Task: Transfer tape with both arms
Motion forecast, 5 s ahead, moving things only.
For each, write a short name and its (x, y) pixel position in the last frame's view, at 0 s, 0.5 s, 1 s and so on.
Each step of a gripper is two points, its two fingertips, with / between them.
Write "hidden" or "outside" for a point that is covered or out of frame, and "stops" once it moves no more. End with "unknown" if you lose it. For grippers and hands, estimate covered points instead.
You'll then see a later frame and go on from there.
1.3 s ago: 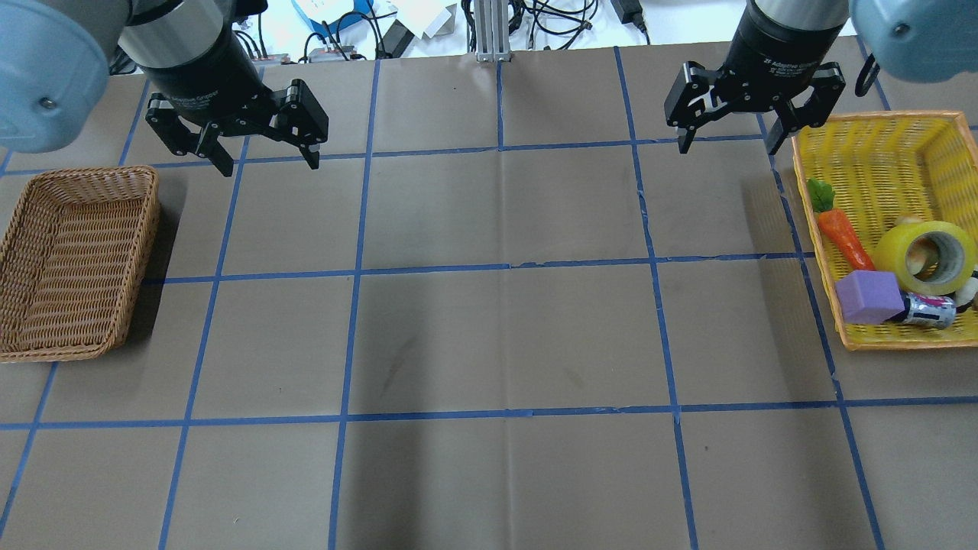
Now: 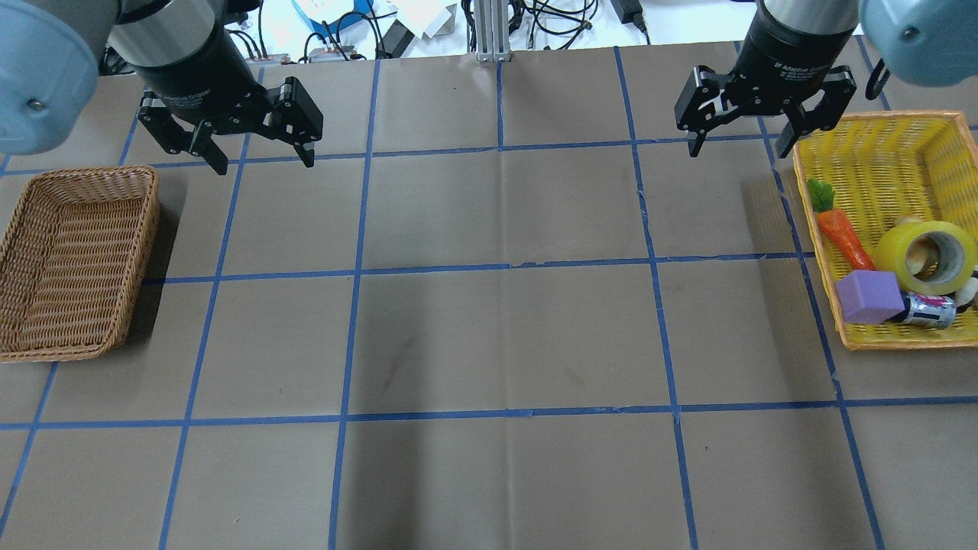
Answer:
yellow tape roll: (926, 257) (926, 257) (926, 257) (926, 257) (926, 257) (926, 257) (926, 257) (926, 257) (930, 257) (935, 249) (801, 235)
robot's right gripper: (696, 151)/(776, 152) (698, 152)/(778, 153) (698, 152)/(778, 154) (697, 152)/(777, 154) (697, 153)/(777, 154) (748, 173)/(824, 171) (862, 229)/(929, 226) (880, 249)/(941, 250) (891, 256)/(913, 256) (905, 245)/(920, 245) (851, 204)/(867, 204)

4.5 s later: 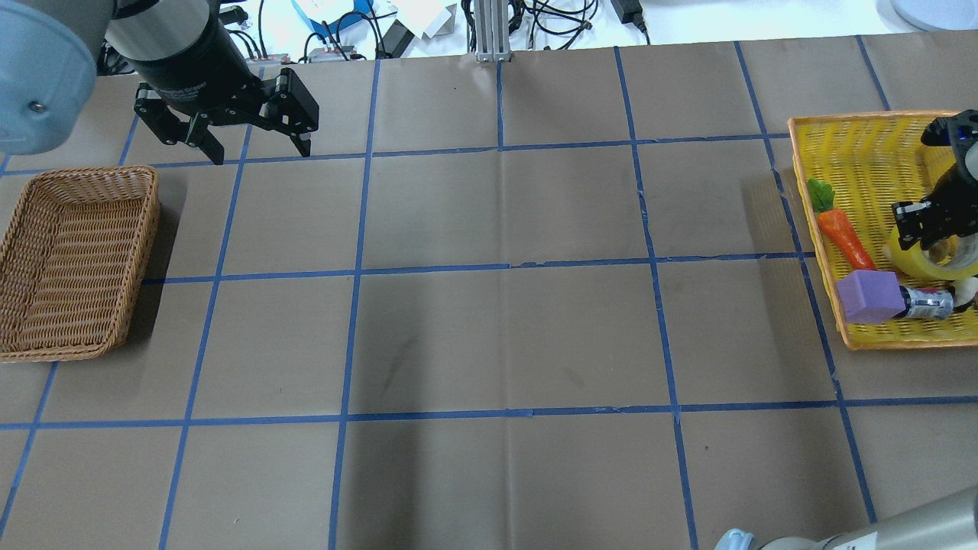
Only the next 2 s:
yellow tape roll: (935, 249) (795, 235) (650, 238) (517, 274) (482, 271)
robot's right gripper: (907, 243)/(922, 243) (842, 203)/(858, 203) (607, 224)/(621, 227) (480, 262)/(494, 266) (482, 237)/(529, 248)

